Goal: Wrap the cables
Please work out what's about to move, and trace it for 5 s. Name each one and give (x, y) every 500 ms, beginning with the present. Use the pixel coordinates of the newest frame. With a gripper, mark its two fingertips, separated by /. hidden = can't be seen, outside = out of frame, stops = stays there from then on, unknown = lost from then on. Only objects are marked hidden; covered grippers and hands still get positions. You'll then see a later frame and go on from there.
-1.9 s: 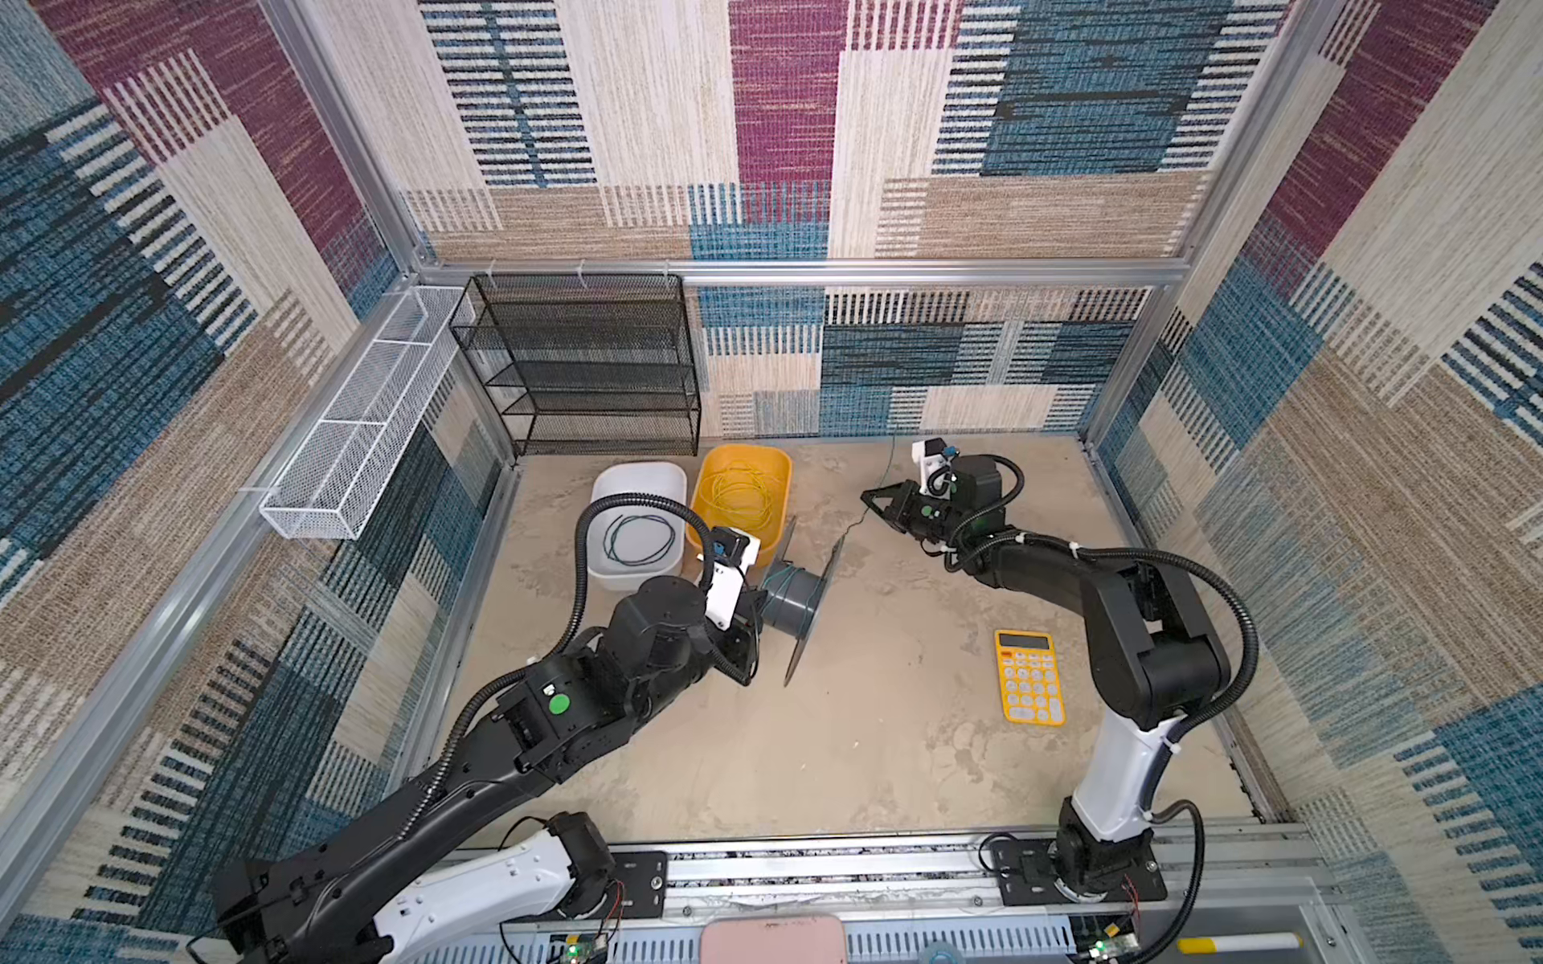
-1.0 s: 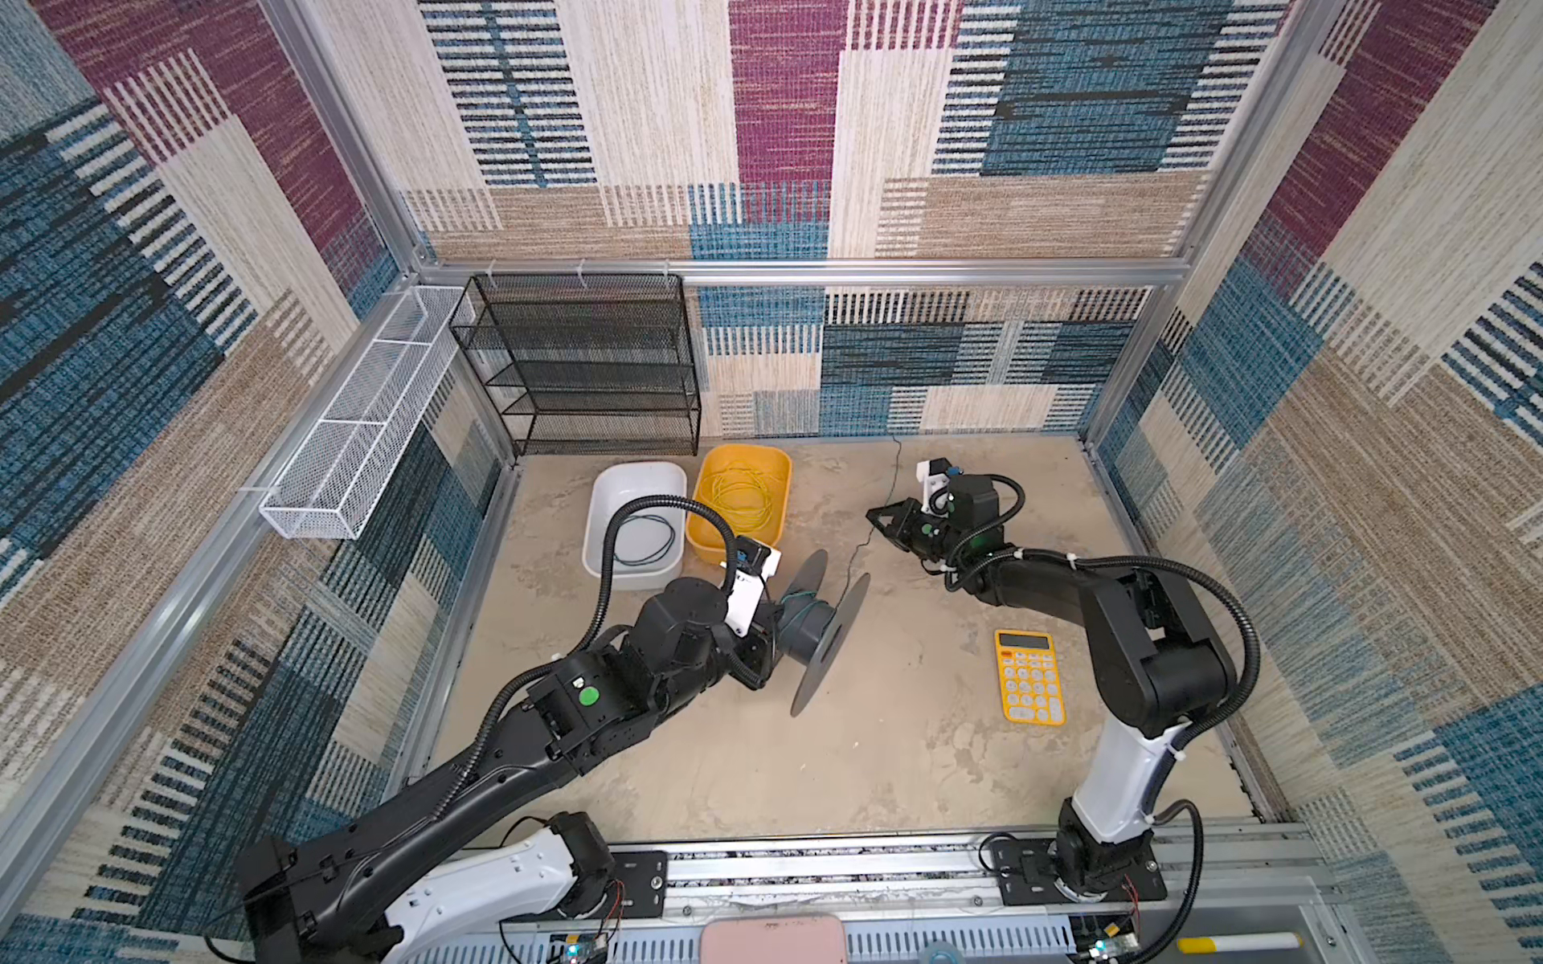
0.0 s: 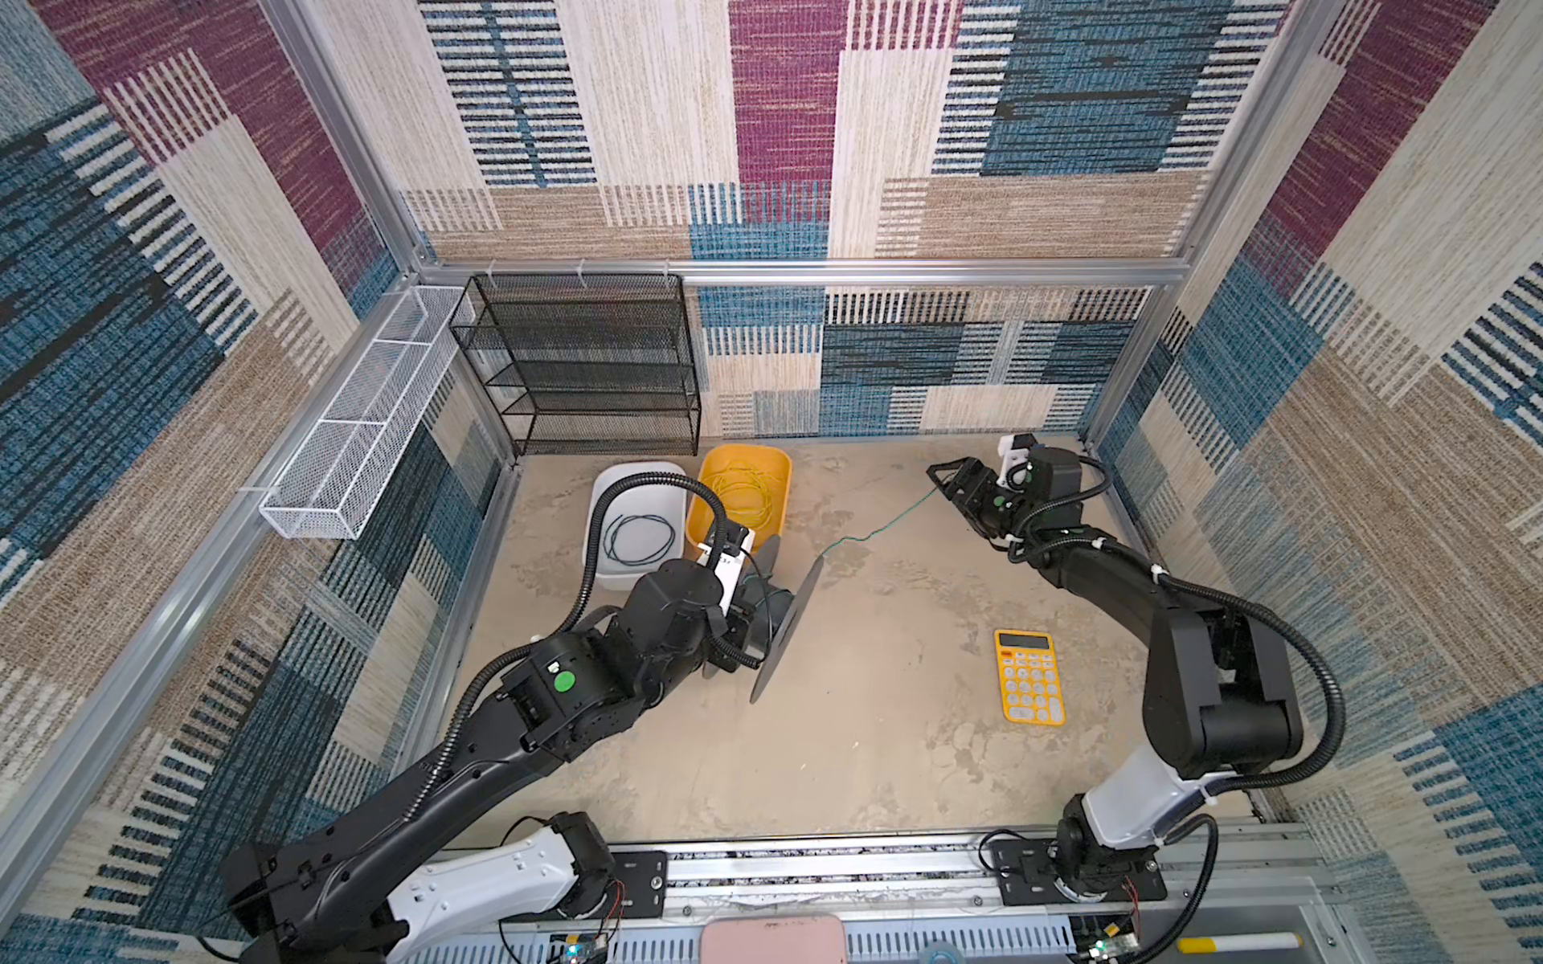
dark grey spool: (764, 619) (761, 630) (759, 636) (762, 639) (779, 624) (779, 593) (768, 554) (757, 515) (757, 510) (764, 529) (771, 547)
thin green cable: (849, 540) (857, 547) (861, 540) (868, 542) (868, 549) (841, 552) (819, 547) (797, 542) (788, 535) (788, 528) (788, 521)
robot's left gripper: (740, 588)/(744, 590) (737, 602)/(740, 604) (735, 605)/(738, 607) (737, 607)/(740, 609) (745, 592)/(748, 594) (744, 555)/(748, 556) (737, 511)/(740, 511) (710, 479)/(713, 479) (699, 467)/(702, 466) (708, 476)/(712, 476) (747, 511)/(750, 511)
robot's right gripper: (929, 469)/(952, 496) (953, 414)/(979, 437) (982, 413)/(1004, 446) (972, 434)/(973, 437) (975, 450)/(976, 451) (917, 508)/(917, 509) (883, 535)/(884, 536) (875, 570)/(876, 570) (834, 588)/(835, 588) (792, 534)/(794, 534) (824, 416)/(826, 416)

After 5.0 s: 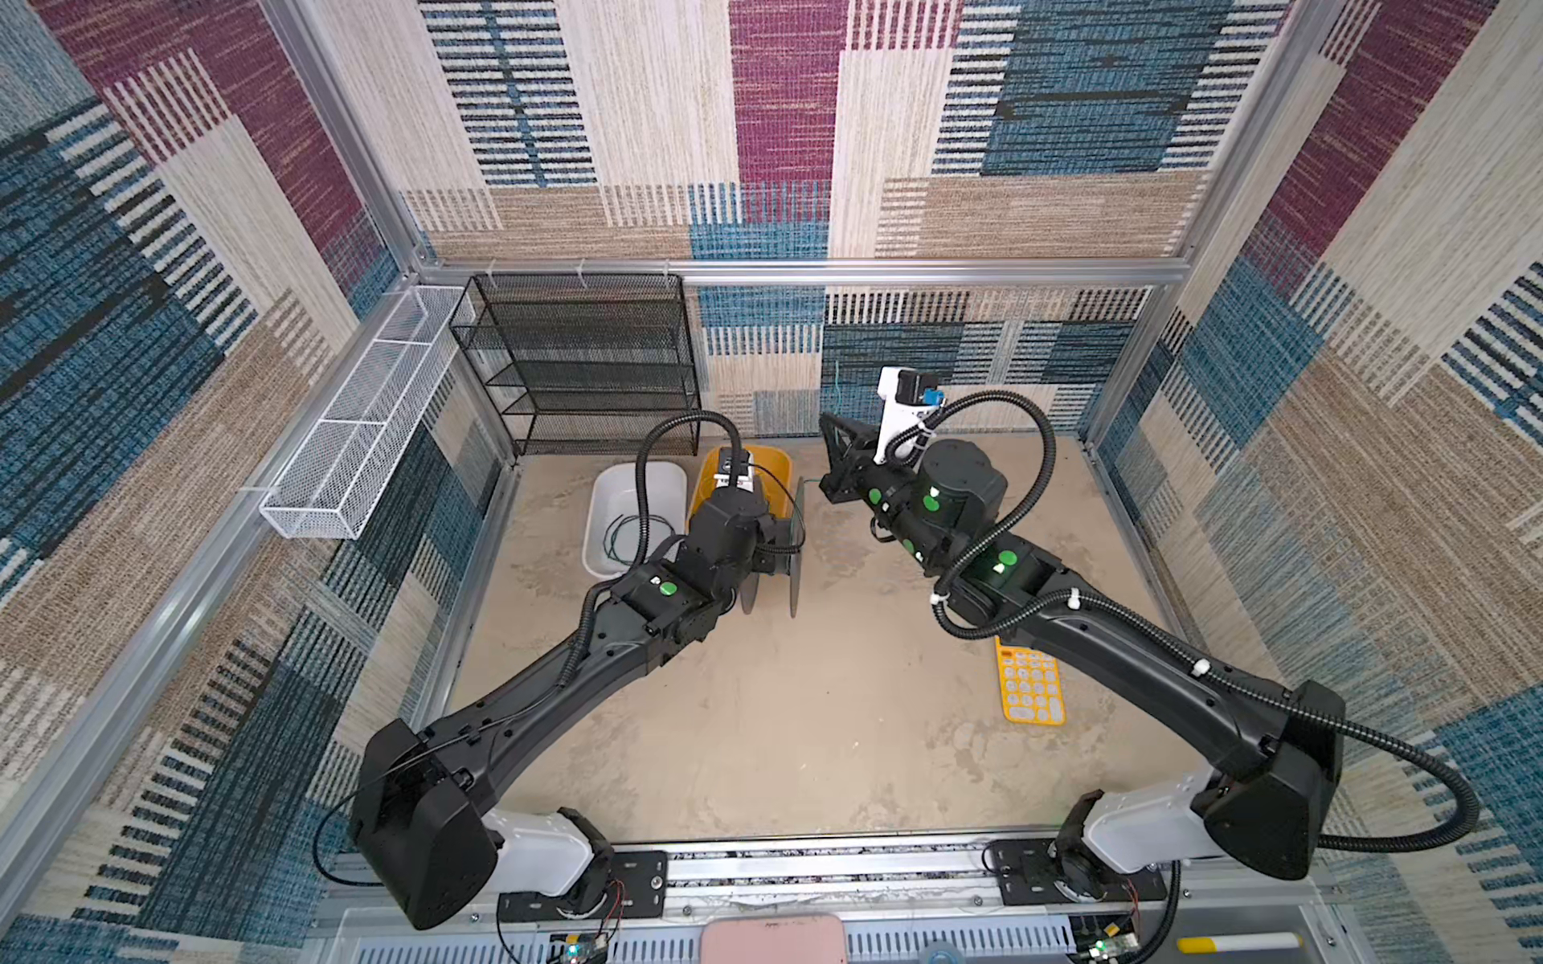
dark grey spool: (771, 547) (788, 564) (805, 581) (810, 607) (815, 630) (812, 639) (806, 640) (808, 643) (818, 646) (825, 646) (815, 658)
thin green cable: (788, 521) (806, 539) (825, 557) (827, 584) (829, 609) (824, 622) (820, 623) (821, 627) (828, 631) stops
robot's left gripper: (747, 511)/(750, 511) (776, 549)/(780, 550) (776, 582)/(779, 583) (780, 606)/(783, 608) (783, 624)/(785, 626) (777, 625)/(780, 626) (773, 602)/(776, 603) (784, 614)/(787, 615) (799, 619)/(802, 620) (805, 620)/(807, 621) (778, 679)/(781, 681)
robot's right gripper: (824, 416)/(826, 416) (879, 393)/(881, 393) (873, 450)/(874, 450) (873, 507)/(874, 507) (879, 534)/(880, 534) (875, 563)/(876, 564) (863, 578)/(864, 579) stops

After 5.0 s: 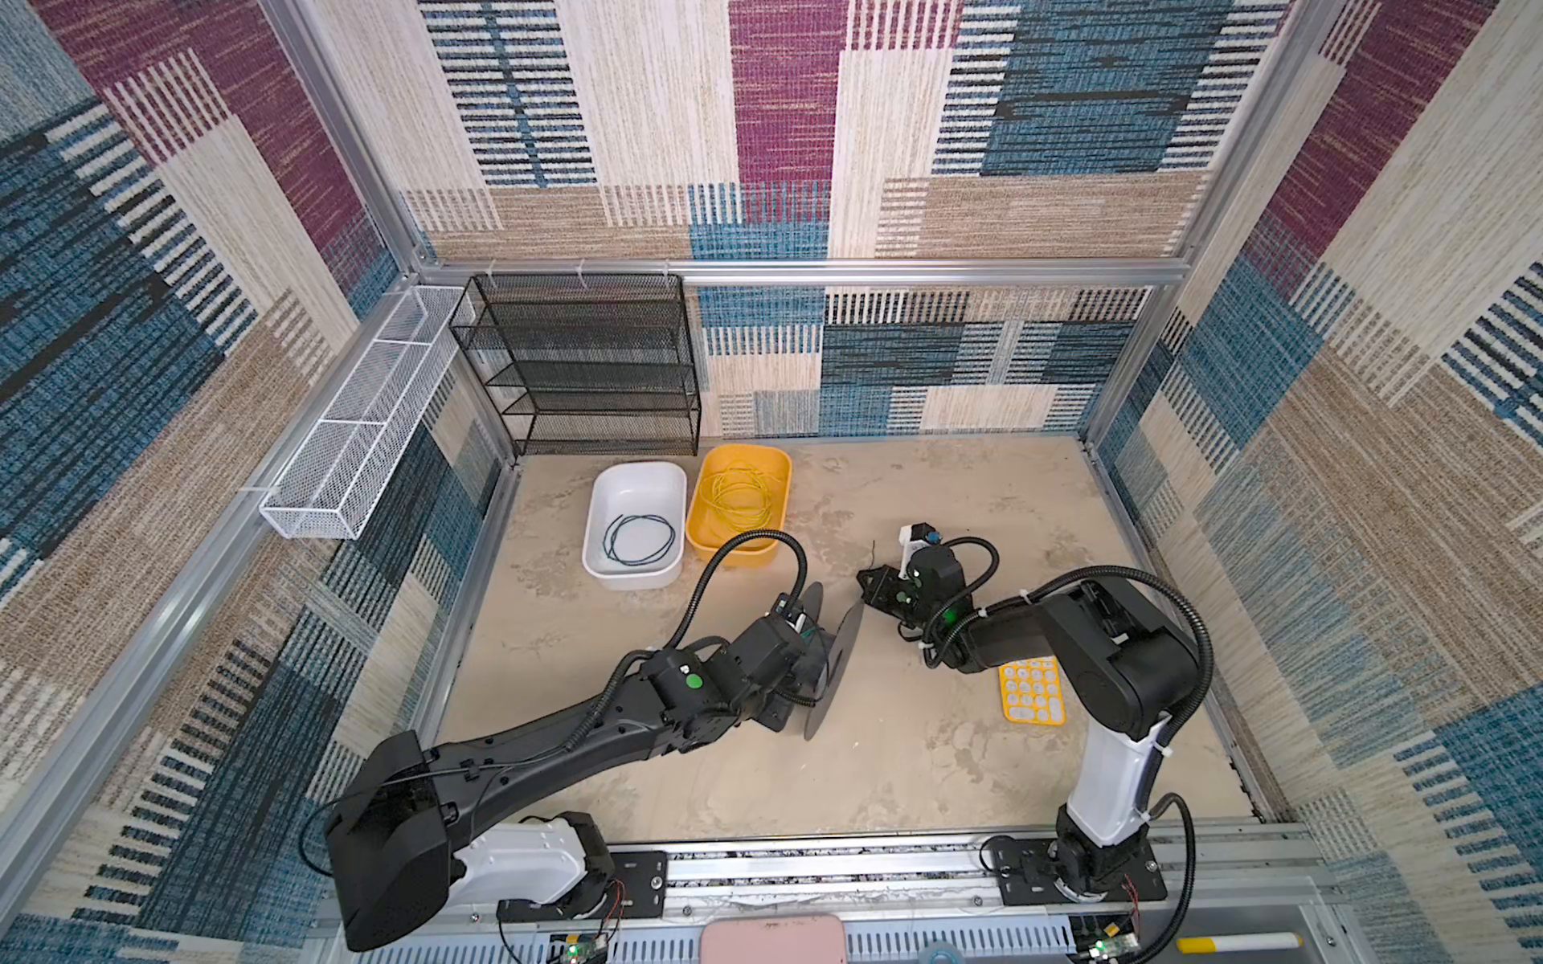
dark grey spool: (815, 658) (808, 643) (811, 631) (814, 619) (799, 643) (791, 656) (793, 653) (798, 648) (798, 640) (800, 628) (795, 581)
thin green cable: (827, 639) (820, 627) (822, 618) (824, 609) (813, 628) (808, 639) (808, 636) (810, 631) (810, 625) (810, 615) (805, 580)
robot's left gripper: (778, 679)/(781, 681) (770, 660)/(773, 661) (787, 603)/(789, 603) (781, 623)/(783, 624) (771, 614)/(792, 620) (762, 626)/(787, 633) (738, 671)/(774, 681) (733, 672)/(777, 681) (748, 666)/(770, 670) (762, 658)/(767, 659) (751, 607)/(756, 608)

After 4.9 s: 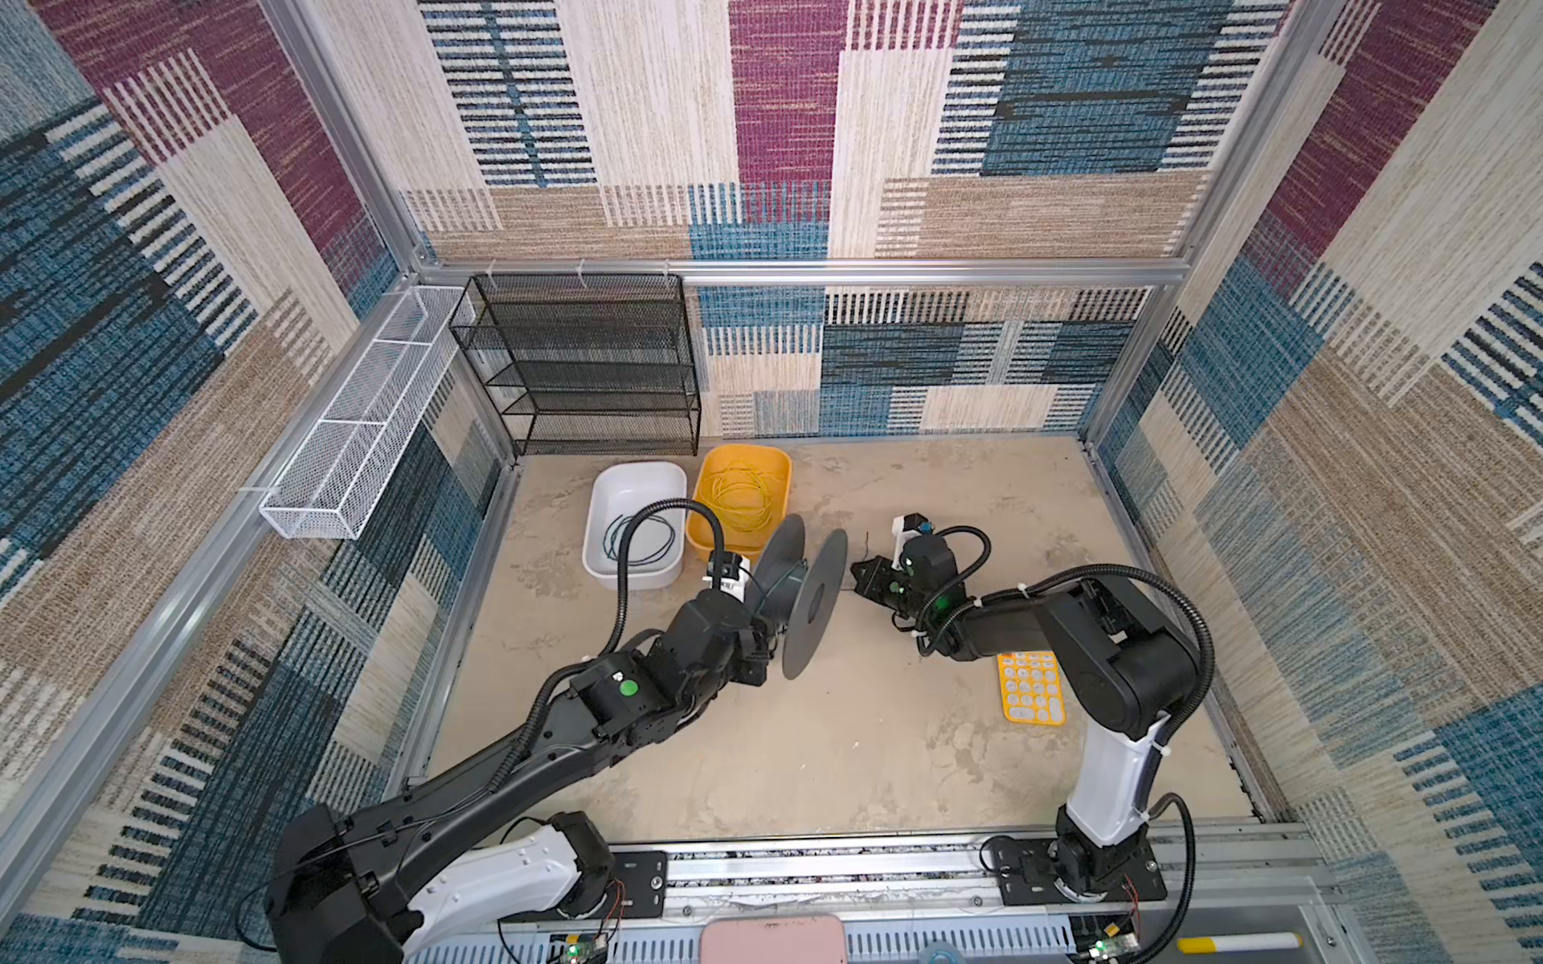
dark grey spool: (796, 593) (791, 535) (795, 516) (801, 506) (811, 526) (812, 546) (813, 575) (809, 589) stops
thin green cable: (805, 588) (805, 547) (805, 531) (808, 517) (818, 519) (819, 534) (822, 562) (818, 578) (816, 588) stops
robot's left gripper: (756, 624)/(761, 625) (758, 571)/(763, 571) (750, 534)/(755, 534) (766, 527)/(771, 527) (775, 551)/(780, 551) (779, 563)/(782, 564) (786, 583)/(789, 584) (772, 588)/(775, 589) (788, 584)/(791, 586) stops
robot's right gripper: (854, 567)/(855, 567) (846, 582)/(848, 583) (823, 590)/(824, 590) (837, 541)/(838, 541) (850, 433)/(852, 433) (853, 437)/(854, 437) (867, 481)/(868, 482) (879, 505)/(889, 509) (872, 575)/(879, 572) (825, 606)/(840, 591) (827, 617)/(841, 601)

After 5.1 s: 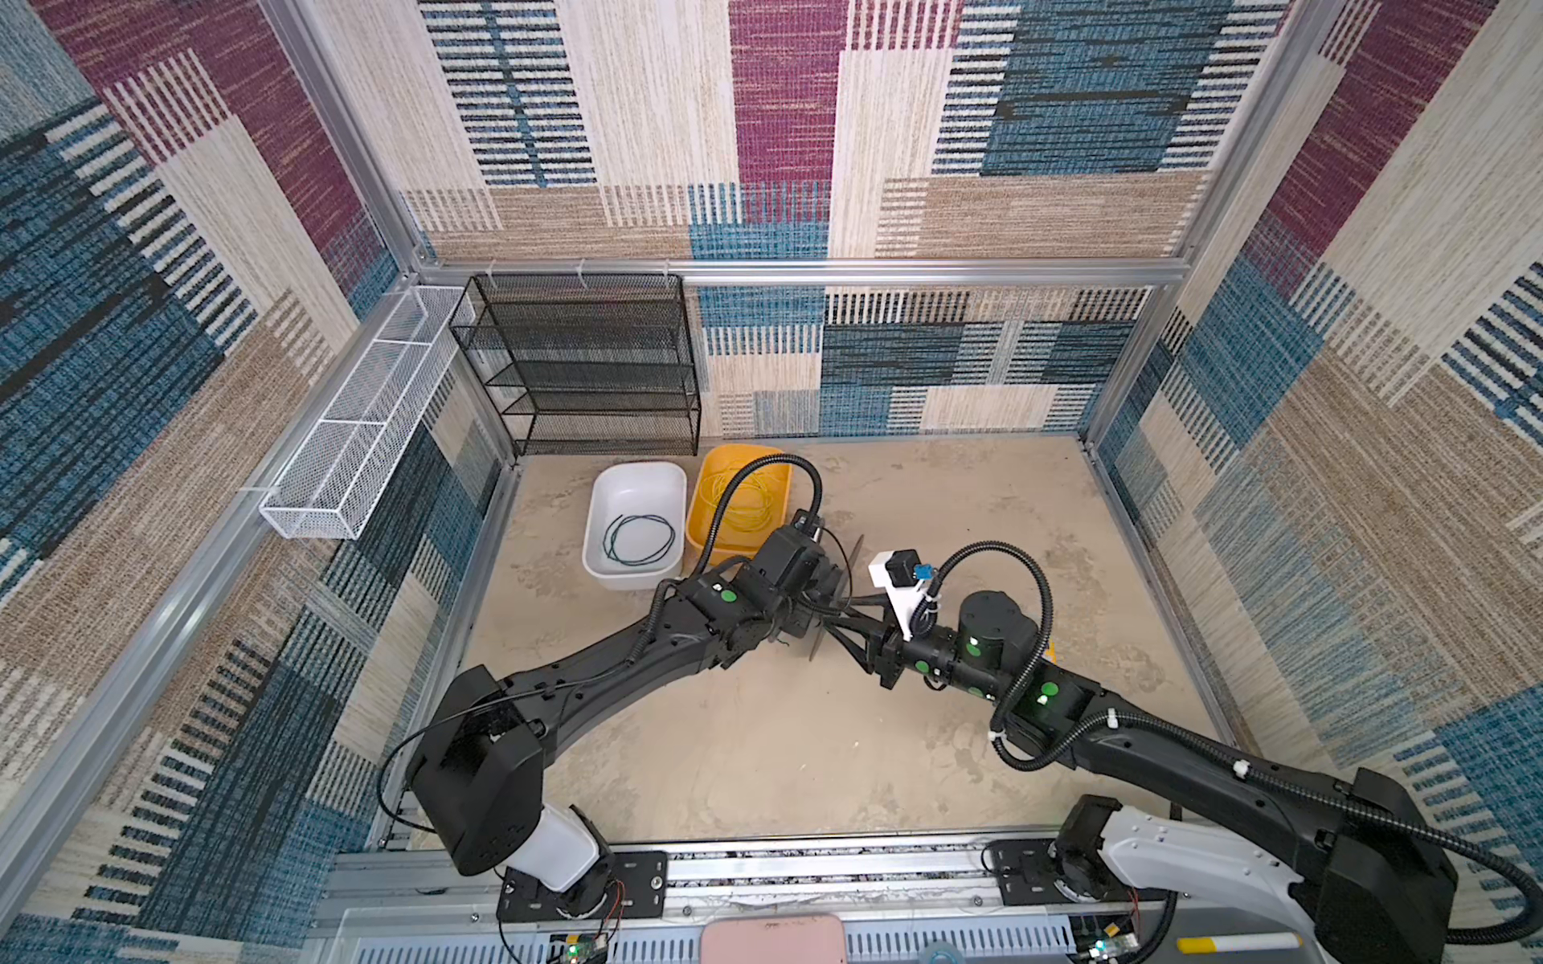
dark grey spool: (810, 600) (810, 600) (808, 602) (803, 604) (793, 617) (790, 619) (794, 587) (801, 553) (800, 536) stops
thin green cable: (815, 598) (815, 598) (816, 595) (815, 590) (804, 606) (798, 614) (800, 588) (804, 558) (803, 542) stops
robot's left gripper: (792, 588)/(795, 589) (791, 589)/(794, 590) (788, 597)/(791, 598) (773, 604)/(777, 606) (759, 591)/(762, 592) (754, 584)/(757, 584) (744, 554)/(747, 554) (748, 522)/(750, 521) (746, 517)/(748, 516) (741, 521)/(742, 521) (751, 529)/(753, 529)
robot's right gripper: (823, 622)/(837, 605) (813, 614)/(819, 608) (836, 583)/(838, 582) (881, 505)/(883, 505) (864, 547)/(865, 547) (851, 582)/(852, 582) (847, 593)/(848, 593) (832, 589)/(832, 589) (819, 584)/(819, 584) (831, 570)/(835, 575) (864, 573)/(878, 584)

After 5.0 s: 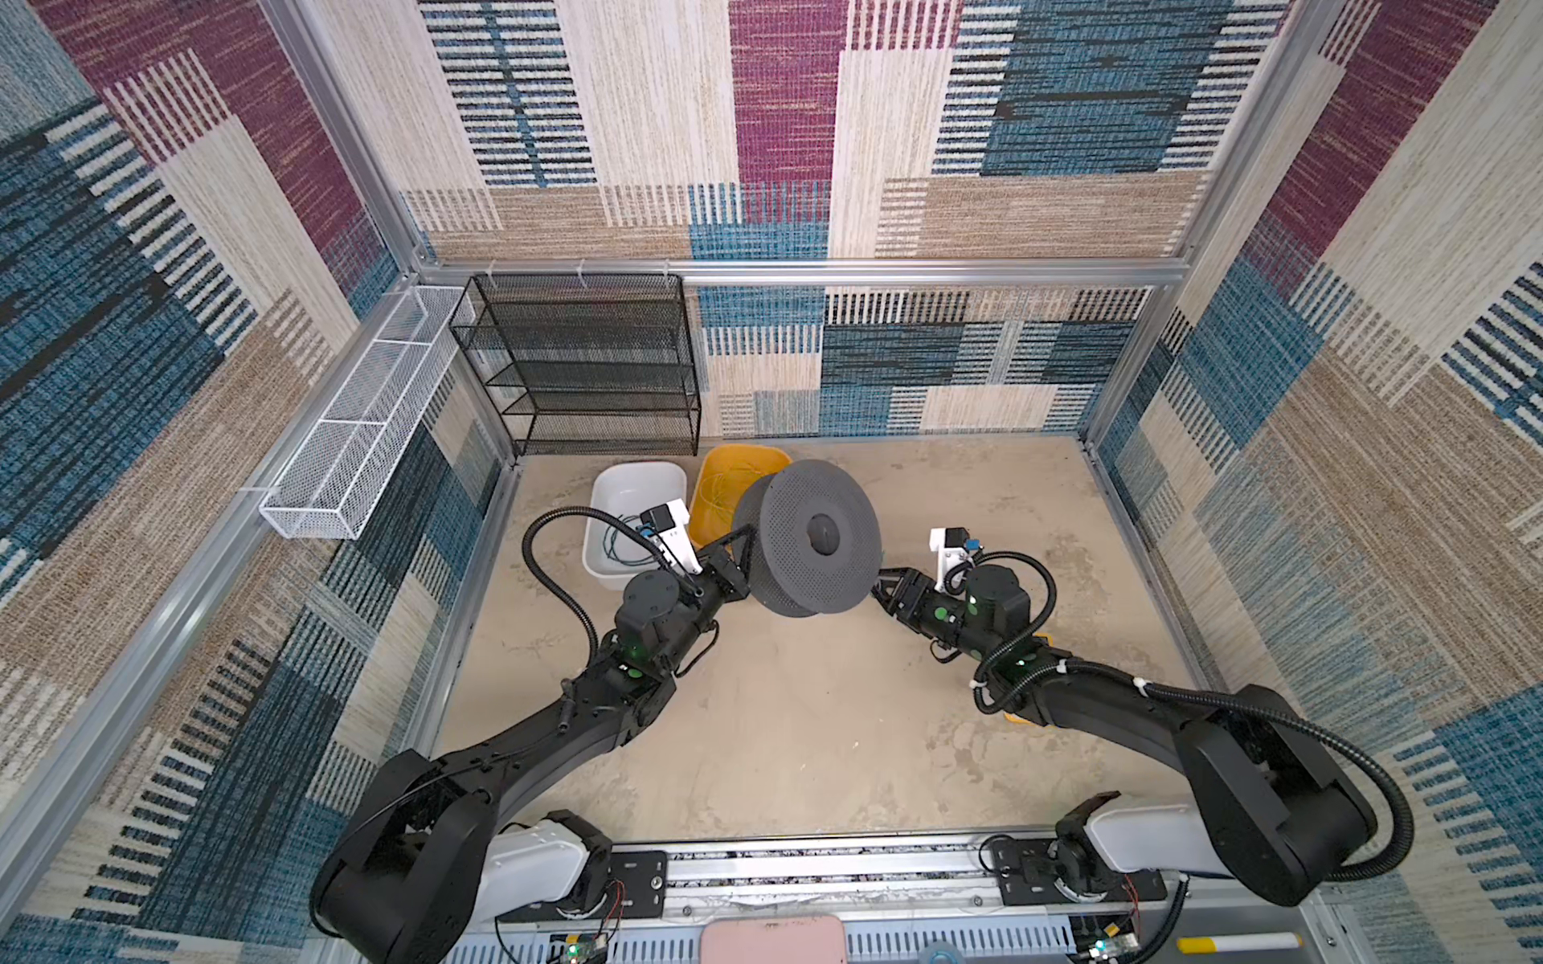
dark grey spool: (805, 537) (825, 566) (840, 612) (842, 635) (847, 644) stops
thin green cable: (808, 542) (827, 571) (842, 617) (844, 640) (851, 647) stops
robot's left gripper: (751, 529)/(753, 529) (771, 547)/(773, 547) (790, 582)/(791, 582) (792, 614)/(793, 614) (754, 633)/(774, 622) (693, 589)/(742, 568) (610, 576)/(682, 573) (579, 604)/(642, 603) (582, 569)/(641, 569) stops
robot's right gripper: (864, 573)/(878, 584) (892, 532)/(908, 552) (918, 499)/(934, 517) (914, 559)/(939, 573) (918, 559)/(945, 571) (929, 529)/(969, 540) (967, 538)/(1030, 529) (979, 590)/(1044, 581) (998, 552)/(1061, 552) stops

